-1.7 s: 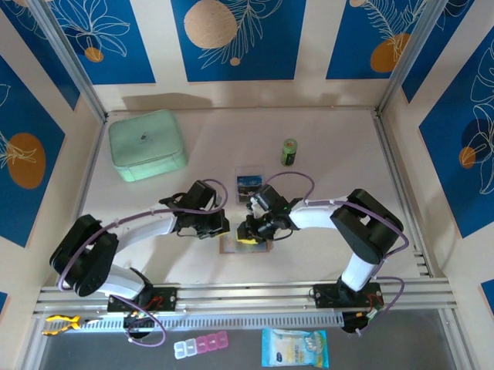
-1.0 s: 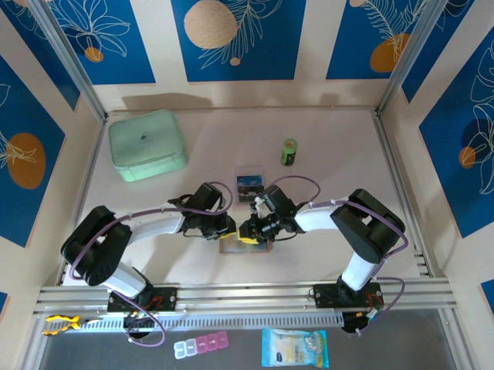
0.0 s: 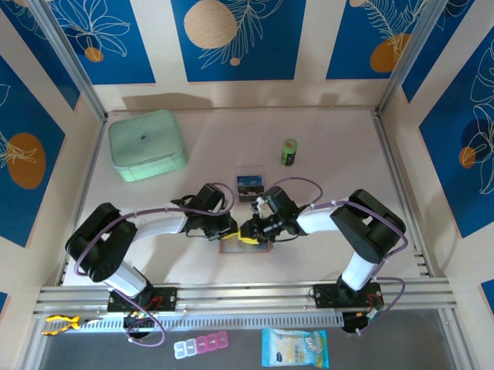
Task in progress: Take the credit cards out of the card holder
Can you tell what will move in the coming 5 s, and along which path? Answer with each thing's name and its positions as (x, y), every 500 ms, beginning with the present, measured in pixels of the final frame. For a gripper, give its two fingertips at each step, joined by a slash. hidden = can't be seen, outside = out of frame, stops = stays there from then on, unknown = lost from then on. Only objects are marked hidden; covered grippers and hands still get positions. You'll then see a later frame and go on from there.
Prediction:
robot's left gripper: (233, 229)/(236, 228) (235, 228)/(239, 226) (248, 224)/(254, 222) (254, 225)/(263, 223) (244, 222)/(252, 219) (228, 227)/(230, 226) (227, 229)/(228, 228) stops
robot's right gripper: (241, 232)/(245, 235) (246, 225)/(251, 228) (264, 211)/(269, 215) (271, 212)/(277, 216) (263, 222)/(269, 225) (251, 226)/(253, 227) (253, 232)/(255, 232) (246, 224)/(252, 226) (241, 227)/(247, 229) (241, 230)/(245, 232) (241, 232)/(245, 233)

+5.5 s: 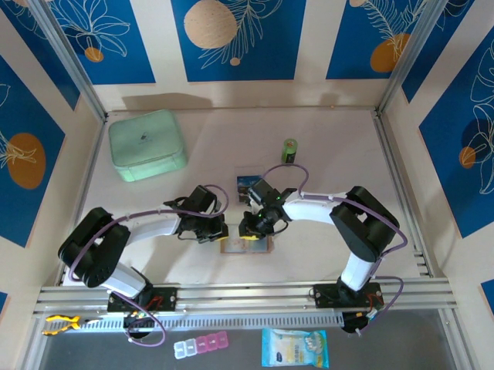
white patterned credit card: (238, 238) (239, 238) (240, 238) (241, 238) (240, 238) (240, 238) (245, 237) (252, 237) (256, 220) (261, 197) (257, 165)
robot's left gripper: (225, 231)/(225, 231) (225, 231)/(226, 231) (231, 235)/(231, 234) (231, 235)/(231, 234) (231, 235)/(231, 235) (231, 235)/(231, 235) (231, 234)/(232, 234) (231, 235)/(231, 234) (230, 232)/(231, 232) (221, 223)/(222, 223) (211, 221)/(213, 221)
robot's right gripper: (244, 232)/(249, 233) (245, 230)/(250, 231) (247, 231)/(253, 232) (250, 233)/(255, 235) (248, 234)/(252, 235) (248, 232)/(250, 233) (253, 230)/(254, 231) (259, 229)/(259, 230) (263, 215)/(263, 214) (270, 191)/(271, 191) (266, 161)/(266, 160)

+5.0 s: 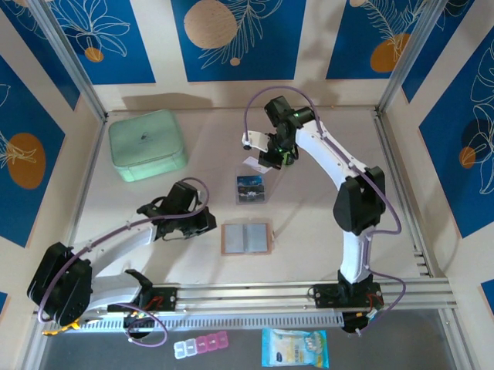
robot's left gripper: (211, 221)/(213, 221) (206, 220)/(208, 220) (203, 221)/(205, 220) (204, 221)/(206, 220) (209, 220)/(212, 219) (220, 226)/(221, 226) (222, 234)/(223, 234) (222, 236)/(222, 236) stops
robot's right gripper: (266, 160)/(266, 160) (263, 160)/(264, 159) (263, 166)/(263, 163) (261, 160)/(263, 157) (256, 171)/(258, 169) (248, 195)/(249, 195) (243, 216)/(244, 216) (240, 226)/(244, 227) (236, 230)/(241, 231) (233, 233)/(240, 235) (237, 234)/(243, 236)

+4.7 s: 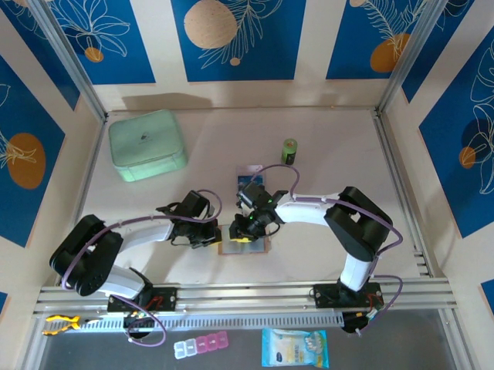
robot's left gripper: (219, 237)/(219, 237) (219, 237)/(219, 237) (219, 237)/(219, 237) (218, 237)/(219, 237) (218, 237)/(218, 237) (215, 237)/(216, 237) (216, 236)/(217, 236) (216, 236)/(216, 236) (215, 232)/(216, 231) (221, 228)/(225, 226) (223, 232)/(227, 230)

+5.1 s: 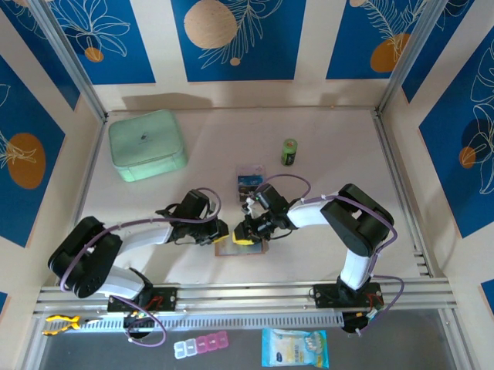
robot's left gripper: (224, 232)/(227, 230) (225, 231)/(229, 228) (234, 225)/(242, 221) (251, 227)/(261, 223) (254, 229)/(263, 226) (244, 217)/(252, 214) (221, 227)/(226, 225) (219, 233)/(222, 231) (220, 234)/(221, 234) stops
robot's right gripper: (235, 237)/(239, 238) (238, 231)/(243, 232) (254, 213)/(259, 215) (266, 216)/(272, 218) (269, 217)/(275, 220) (260, 223)/(265, 225) (241, 232)/(246, 233) (244, 239)/(248, 240) (241, 235)/(246, 236) (237, 233)/(242, 234) (237, 234)/(241, 235)

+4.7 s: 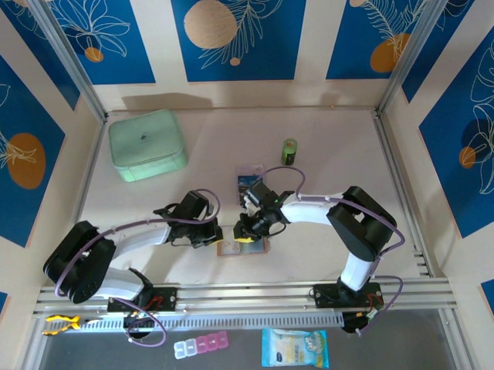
pale pink patterned credit card: (231, 240) (233, 240) (235, 240) (236, 240) (236, 240) (236, 240) (236, 240) (235, 240) (237, 239) (240, 239) (243, 239)
robot's right gripper: (238, 234)/(242, 236) (237, 234)/(241, 235) (240, 233)/(244, 234) (242, 233)/(246, 234) (241, 228)/(245, 229) (242, 231)/(248, 232) (243, 233)/(248, 235) (242, 234)/(245, 236) (243, 233)/(243, 233) (246, 232)/(247, 233) (257, 232)/(257, 232)

